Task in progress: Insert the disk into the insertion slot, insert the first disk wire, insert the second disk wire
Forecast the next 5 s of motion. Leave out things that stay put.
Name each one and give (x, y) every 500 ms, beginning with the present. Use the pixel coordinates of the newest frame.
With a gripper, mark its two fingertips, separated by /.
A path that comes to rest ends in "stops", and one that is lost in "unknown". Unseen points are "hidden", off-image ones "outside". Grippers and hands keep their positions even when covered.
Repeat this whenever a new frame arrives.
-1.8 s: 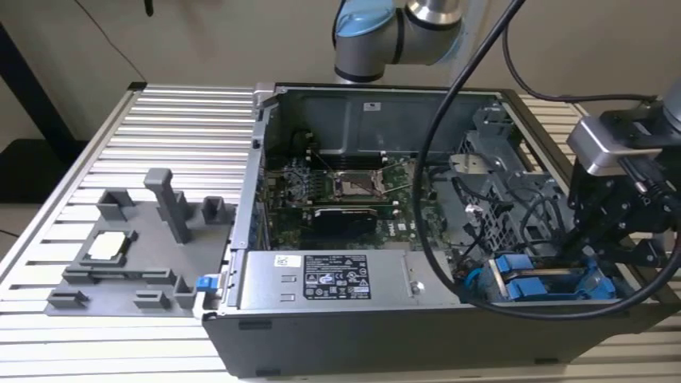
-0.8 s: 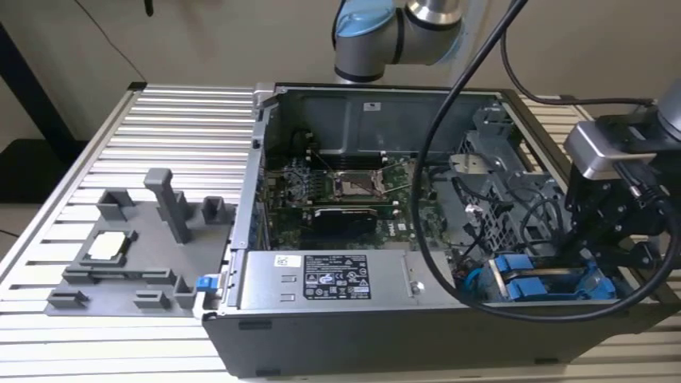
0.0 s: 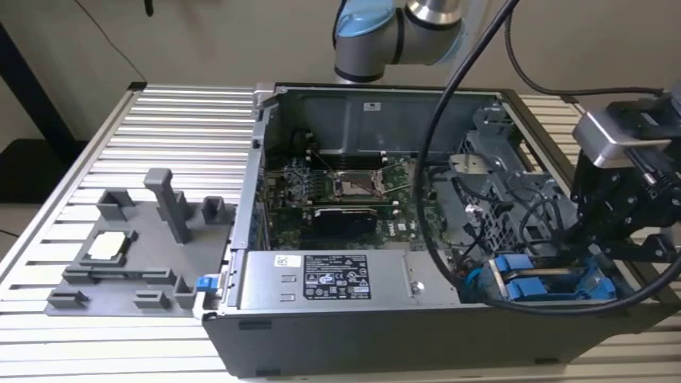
gripper: (572, 239)/(580, 252) (582, 227)/(591, 241) (590, 218)/(599, 231) (593, 214)/(603, 227) (593, 213)/(602, 226) (587, 205)/(596, 218) (577, 193)/(585, 205) (572, 188)/(580, 200) (559, 188)/(566, 200) (544, 189)/(551, 201) (529, 190)/(536, 202)

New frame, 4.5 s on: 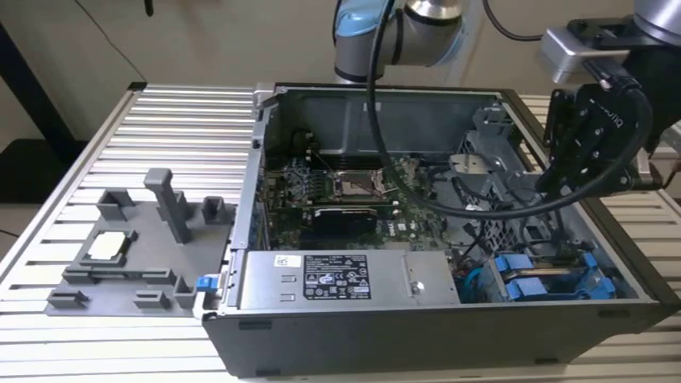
gripper: (544, 189)/(551, 201) (529, 190)/(536, 202) (523, 191)/(530, 203) (516, 191)/(524, 203) (507, 193)/(514, 205) (505, 194)/(512, 206) (504, 195)/(511, 207) stops

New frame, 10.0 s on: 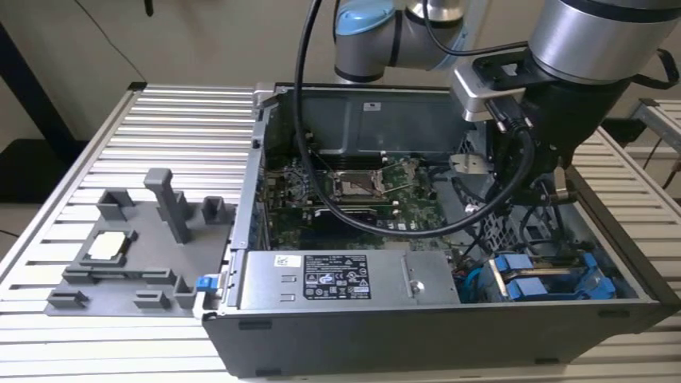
gripper: (496, 201)/(498, 204) (496, 201)/(498, 204) (498, 191)/(503, 200) (496, 184)/(504, 198) (497, 184)/(504, 199) (497, 188)/(504, 203) (498, 194)/(505, 209) (495, 198)/(502, 213) (496, 200)/(501, 211) stops

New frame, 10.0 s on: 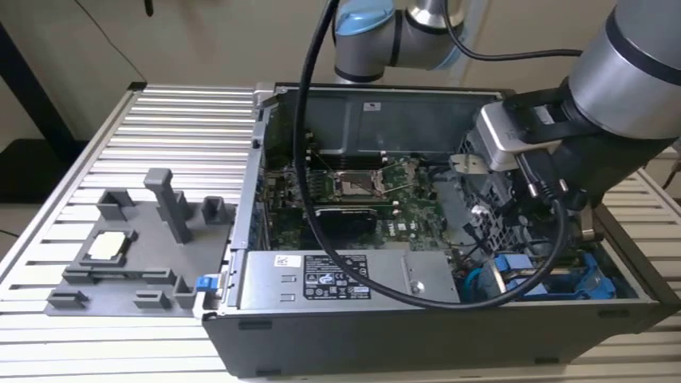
black disk cable with white tag: (490, 220) (493, 222) (496, 224) (499, 224) (501, 225) (504, 225) (506, 226) (508, 226) stops
gripper: (511, 212)/(514, 217) (517, 226)/(519, 231) (520, 232)/(523, 237) (525, 243)/(528, 248) (526, 244)/(529, 249) (537, 245)/(541, 250) (547, 246)/(551, 251) (549, 246)/(553, 252) stops

